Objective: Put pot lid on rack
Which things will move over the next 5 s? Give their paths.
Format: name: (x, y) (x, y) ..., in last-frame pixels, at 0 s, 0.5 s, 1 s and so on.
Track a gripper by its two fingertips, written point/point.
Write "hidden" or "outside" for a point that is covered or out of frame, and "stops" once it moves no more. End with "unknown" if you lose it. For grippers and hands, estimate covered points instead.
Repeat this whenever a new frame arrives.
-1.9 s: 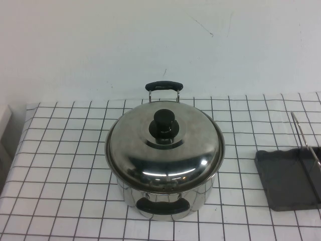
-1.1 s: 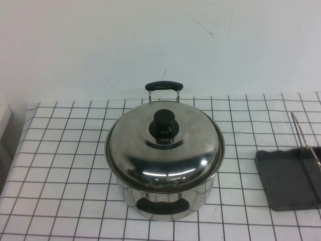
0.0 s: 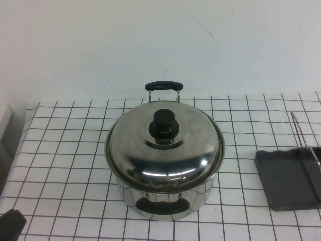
steel pot lid with black knob: (165, 145) (165, 145) (165, 145) (165, 145) (173, 140) (195, 128) (217, 117) (225, 119) (224, 121) (223, 120) (216, 112)
robot's left gripper: (1, 215)/(1, 215) (7, 153)/(8, 153) (120, 115)/(151, 132) (160, 105)/(191, 120) (168, 110)/(183, 117) (166, 47)/(184, 58) (182, 57)/(199, 61) (209, 78)/(222, 83) (206, 73)/(220, 79) (206, 73)/(220, 80) (201, 68)/(214, 72)
robot's right gripper: outside outside outside outside outside outside outside outside outside outside (291, 96)/(300, 97)

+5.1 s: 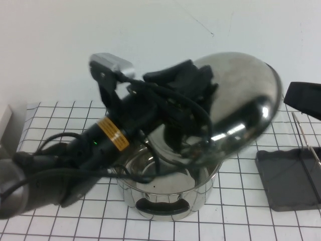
steel pot lid with black knob: (215, 110) (183, 97) (226, 104) (259, 99) (274, 87) (294, 60) (317, 88) (314, 108) (314, 121) (318, 134) (319, 138)
robot's left gripper: (192, 64)/(205, 67) (162, 59)/(169, 54) (197, 64)/(206, 61) (227, 71)/(238, 69) (228, 77)/(248, 80) (177, 74)/(185, 76) (141, 106)/(141, 106) (143, 123)/(143, 123) (143, 124)/(143, 124) (144, 132)/(144, 132) (139, 130)/(139, 130)
robot's right gripper: (291, 92)/(300, 93) (288, 91)/(298, 94) (281, 84)/(288, 87) (285, 74)/(290, 78) (284, 81)/(285, 81) (300, 56)/(302, 55) outside (308, 114)/(310, 113) (311, 119)/(313, 118) (305, 130)/outside outside

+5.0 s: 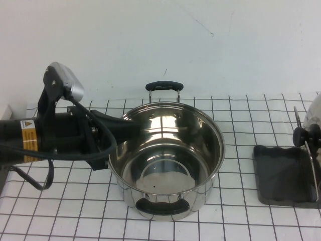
robot's left gripper: (139, 130)/(139, 130) (75, 121)/(75, 121) outside (30, 212)/(30, 212) (38, 218)/(38, 218) (42, 222)/(42, 222) (45, 224)/(45, 224) (45, 224)/(45, 224) (45, 224)/(45, 224) (41, 220)/(41, 220) outside

